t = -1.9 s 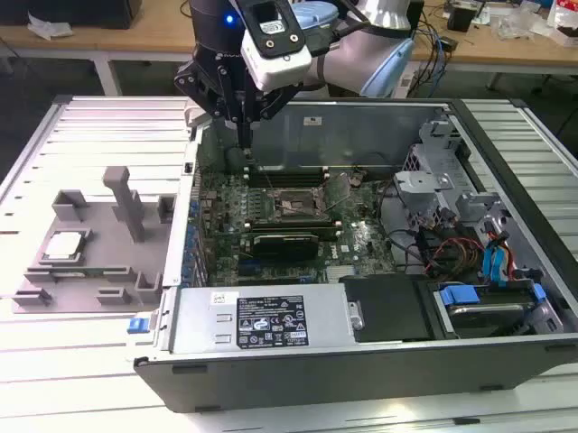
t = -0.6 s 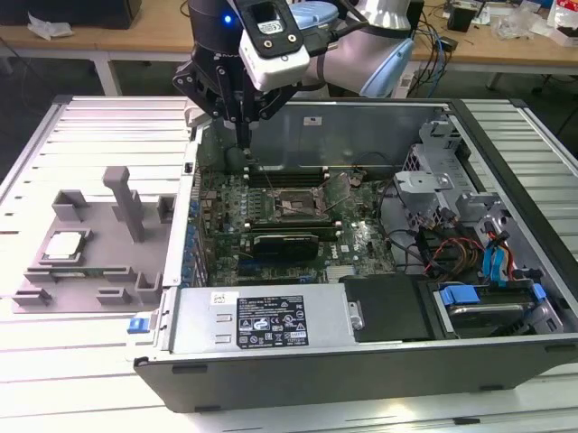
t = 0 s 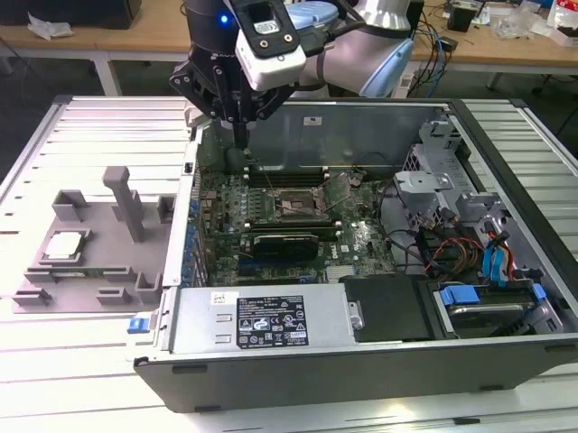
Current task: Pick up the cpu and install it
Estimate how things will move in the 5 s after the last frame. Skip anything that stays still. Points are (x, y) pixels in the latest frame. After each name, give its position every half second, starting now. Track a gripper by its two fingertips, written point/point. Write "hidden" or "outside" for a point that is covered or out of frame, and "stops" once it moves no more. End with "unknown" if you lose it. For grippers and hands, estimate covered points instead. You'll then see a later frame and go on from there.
gripper: (243, 148)/(243, 148) (240, 148)/(239, 148) (237, 148)/(236, 148) (232, 148)/(232, 148) (228, 147)/(228, 147) (223, 147)/(223, 147) (220, 147)/(220, 147) (215, 146)/(215, 146) (211, 146)/(211, 146) (204, 145)/(204, 145) (193, 143)/(193, 143)

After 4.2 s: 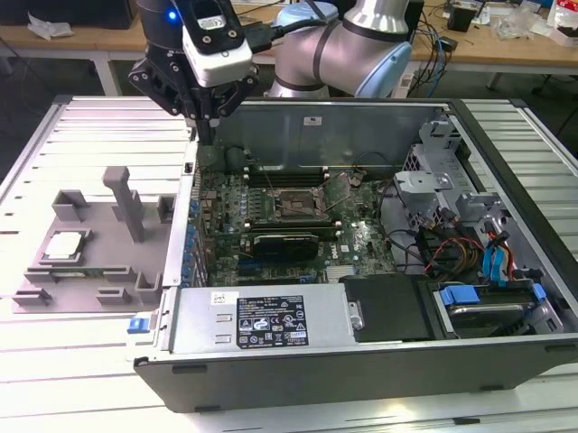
gripper: (209, 145)/(209, 145) (200, 144)/(200, 144) (191, 142)/(190, 142) (182, 141)/(182, 141) (174, 140)/(174, 140) (164, 139)/(163, 139) (155, 140)/(155, 140) (139, 140)/(138, 140) (127, 141)/(127, 141) (117, 145)/(117, 145) (106, 151)/(105, 151)

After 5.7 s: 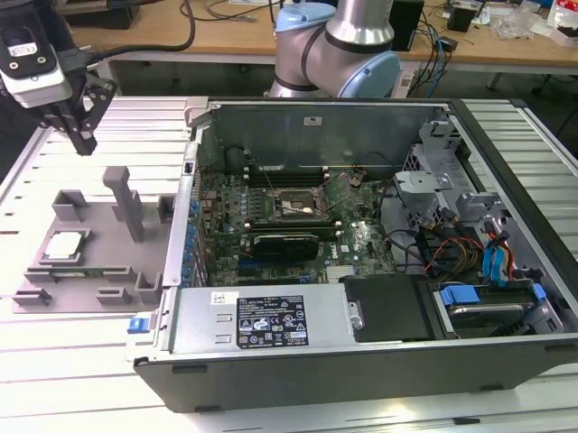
gripper: (92, 156)/(92, 156) (82, 161)/(82, 161) (73, 165)/(72, 165) (69, 173)/(69, 173) (68, 178)/(67, 178) (68, 179)/(67, 179) (68, 180)/(67, 179) (68, 180)/(67, 180) (63, 183)/(63, 183) (59, 190)/(59, 190) (56, 199)/(56, 199)

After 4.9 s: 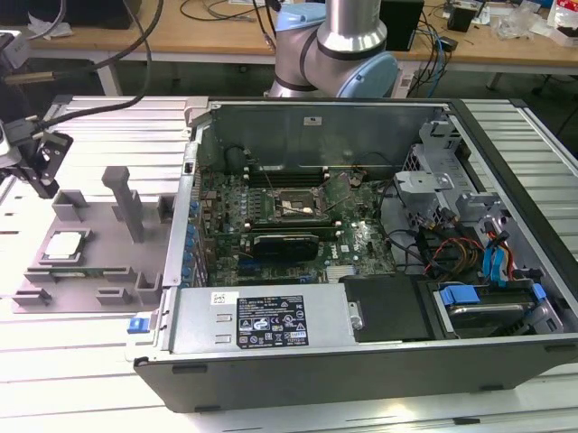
gripper: (57, 197)/(57, 197) (55, 207)/(55, 207) (54, 214)/(54, 214) (54, 222)/(53, 222) (56, 232)/(56, 232) (59, 239)/(59, 239) (62, 244)/(61, 244) (63, 245)/(63, 245) (64, 246)/(63, 246) (74, 246)/(52, 246) (85, 245)/(40, 244)

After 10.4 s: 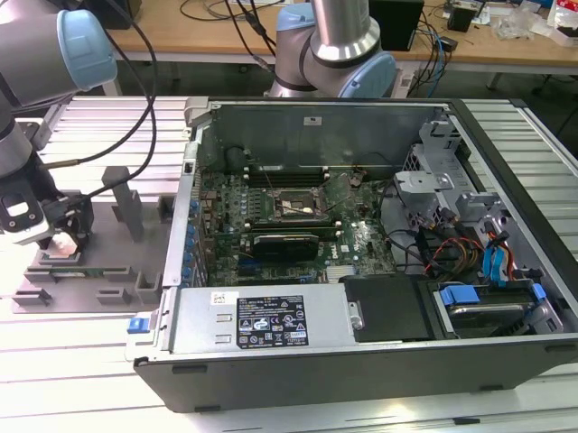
square silver CPU: (64, 244) (64, 244) (61, 241) (53, 232) (41, 216) (37, 211) (32, 205) (28, 199) (23, 192) (16, 183) (6, 169)
gripper: (87, 246)/(54, 247) (86, 246)/(56, 247) (84, 244)/(54, 244) (76, 231)/(45, 232) (67, 218)/(35, 219) (63, 212)/(30, 213) (59, 206)/(25, 207) (56, 202)/(22, 202) (52, 194)/(16, 195) (45, 184)/(8, 185) (37, 172)/outside

